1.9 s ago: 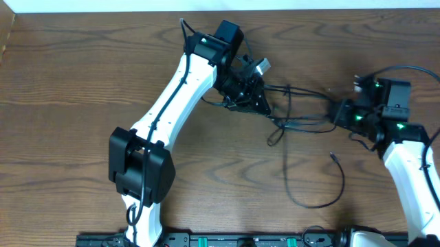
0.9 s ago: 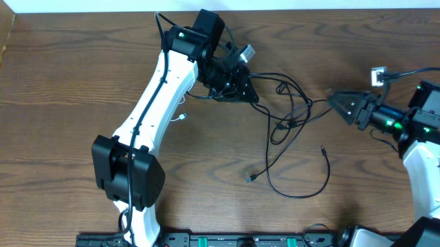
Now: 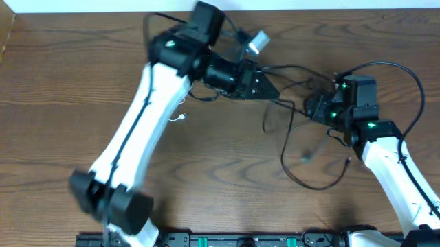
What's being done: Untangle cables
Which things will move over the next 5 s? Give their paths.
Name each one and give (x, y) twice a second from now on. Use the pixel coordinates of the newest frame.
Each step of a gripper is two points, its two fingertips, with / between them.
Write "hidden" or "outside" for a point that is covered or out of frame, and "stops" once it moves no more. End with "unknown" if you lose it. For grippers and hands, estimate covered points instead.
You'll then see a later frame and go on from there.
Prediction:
long black cable: (301, 98) (297, 97) (294, 96) (296, 94) (318, 90) (320, 99) (315, 107) (309, 113) (290, 119) (284, 122) (283, 122)
short black cable: (302, 143) (282, 133) (261, 124) (259, 115) (246, 124) (264, 132) (268, 139) (267, 145) (270, 171) (271, 176) (271, 176)
robot's left gripper: (277, 95)/(278, 94) (245, 80)/(247, 81) (222, 71)/(226, 72) (206, 68)/(235, 69) (210, 77)/(245, 77) (226, 110)/(255, 122) (165, 109)/(201, 119) (139, 101)/(174, 92) (196, 98)/(232, 101) (230, 92)/(255, 103) (247, 92)/(260, 99)
robot's right gripper: (306, 101)/(324, 107) (309, 94)/(332, 105) (339, 106)/(363, 126) (343, 99)/(364, 114) (375, 93)/(375, 93) (382, 99)/(382, 99) (359, 104)/(359, 104) (361, 108)/(361, 108) (329, 107)/(329, 107) (324, 113)/(324, 113) (321, 114)/(322, 113)

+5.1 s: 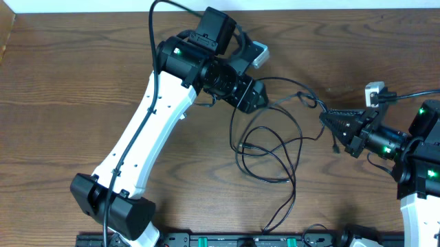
long black cable: (283, 121) (283, 119) (280, 125) (282, 125) (282, 125) (280, 120) (260, 103) (239, 102) (218, 105) (213, 108) (219, 110)
short black cable: (271, 176) (271, 176) (271, 176) (271, 176) (271, 176) (271, 176) (268, 175) (259, 176) (249, 178) (245, 178) (245, 178)
robot's left gripper: (248, 90)/(268, 104) (253, 83)/(272, 105) (271, 98)/(288, 129) (271, 70)/(293, 106) (284, 82)/(288, 90) (268, 69)/(269, 70) (244, 50)/(245, 51) (210, 37)/(211, 38) (222, 43)/(224, 43) (238, 51)/(240, 51) (256, 64)/(258, 64)
robot's right gripper: (321, 115)/(322, 114) (322, 120)/(323, 119) (313, 125)/(313, 125) (311, 127)/(311, 127) (310, 127)/(310, 127) (324, 123)/(331, 123) (322, 123)/(350, 129) (300, 147)/(320, 136) (269, 163)/(276, 126) (251, 130)/(265, 94) (246, 102)/(258, 78)

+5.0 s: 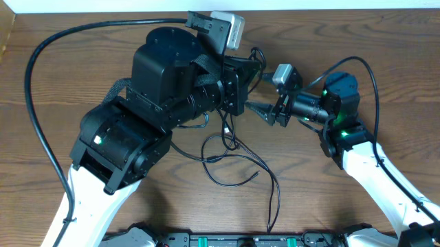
long black cable: (219, 110) (219, 110) (218, 110) (215, 109) (213, 107) (212, 106) (215, 104) (220, 99) (268, 84) (292, 74) (325, 86)
short black cable: (245, 178) (245, 178) (245, 179) (245, 181) (245, 182) (244, 182) (246, 183) (248, 183) (268, 170) (267, 161) (270, 161)
robot's left gripper: (256, 64)/(258, 64) (256, 66)/(258, 67) (259, 69)/(261, 70) (240, 51)/(241, 51) (243, 40)/(245, 41) (244, 38)/(245, 39) (237, 35)/(239, 36) (187, 44)/(199, 42) (177, 60)/(213, 53) (178, 66)/(214, 59) (178, 67)/(214, 60)
robot's right gripper: (246, 102)/(258, 78) (246, 103)/(251, 87) (243, 99)/(243, 97) (256, 115)/(256, 115) (244, 145)/(241, 136) (228, 152)/(225, 133) (229, 141)/(229, 141) (266, 110)/(266, 110) (298, 57)/(298, 57) (317, 12)/(317, 12) outside

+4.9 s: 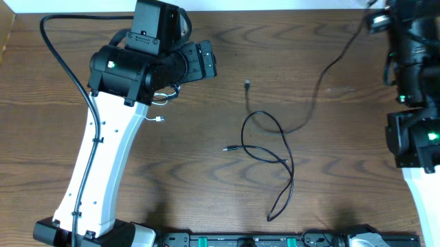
long black cable: (316, 81) (361, 106) (368, 117) (357, 122) (347, 127) (341, 139) (342, 161) (343, 183) (344, 196) (349, 189) (366, 181)
short black cable: (268, 161) (276, 160) (282, 161) (283, 162) (285, 164) stops
robot's left gripper: (178, 67)/(214, 60) (178, 67)/(214, 60) (177, 69)/(214, 62) (177, 70)/(213, 63) (177, 70)/(214, 63) (177, 70)/(213, 63) (177, 70)/(213, 63) (177, 70)/(213, 63) (176, 73)/(213, 66) (183, 77)/(219, 71) (228, 97)/(259, 106)
robot's right gripper: outside outside outside (384, 9)/(384, 9) (338, 44)/(338, 44) (362, 121)/(362, 121) (368, 165)/(368, 165) (344, 190)/(344, 190) (344, 184)/(344, 184) (346, 178)/(346, 178) (401, 125)/(401, 125)

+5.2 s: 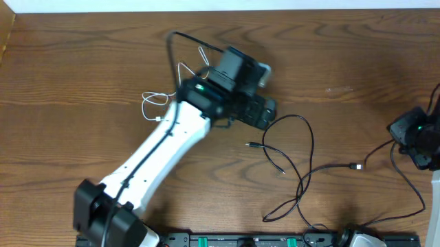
long black cable: (375, 178) (375, 178) (366, 176) (347, 170) (347, 168) (346, 167) (346, 167) (346, 167) (344, 167) (341, 167) (327, 164)
short black cable: (287, 165) (287, 165) (287, 165) (285, 164) (275, 163) (267, 161) (267, 161) (267, 161) (263, 162) (260, 163) (239, 150)
robot's left gripper: (246, 102)/(275, 116) (255, 121)/(280, 138) (252, 121)/(273, 136) (251, 124)/(271, 138) (260, 129)/(261, 130) (192, 69)/(193, 70) (212, 94)/(234, 94) (260, 135)/(286, 132) (281, 150)/(301, 148) (284, 151)/(285, 151) (247, 125)/(249, 125)
robot's right gripper: (401, 131)/(401, 131) (396, 135)/(396, 135) (397, 135)/(397, 136) (397, 135)/(398, 136) (395, 140)/(396, 141) (395, 140)/(397, 141) (391, 140)/(394, 143) (397, 141)/(408, 152) (399, 146)/(410, 156) (399, 146)/(410, 156) (389, 141)/(400, 153)

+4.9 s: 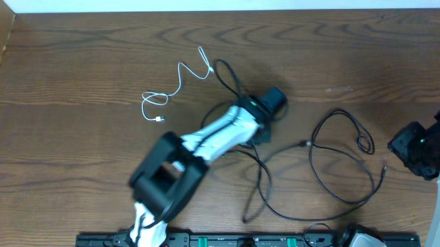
long black cable: (331, 167) (313, 152) (305, 151) (305, 150) (302, 138) (298, 125) (296, 126) (296, 126) (295, 126) (296, 124) (302, 126)
short black cable: (241, 155) (230, 130) (221, 89) (220, 83) (222, 61) (218, 49) (205, 62) (206, 61) (207, 62) (209, 64) (208, 75)
robot's left gripper: (251, 137)/(253, 137) (228, 90)/(230, 90) (226, 70)/(228, 70) (213, 55)/(214, 55) (230, 13)/(231, 14) outside outside outside outside outside (149, 14)/(150, 13)
robot's right gripper: (393, 143)/(404, 154) (384, 139)/(396, 152) (381, 141)/(393, 156) (370, 154)/(382, 169) (335, 146)/(346, 157) (328, 145)/(340, 154) (292, 157)/(296, 135) (262, 136)/(267, 111) (218, 121)/(229, 115) (214, 113)/(214, 113) (263, 123)/(263, 123)

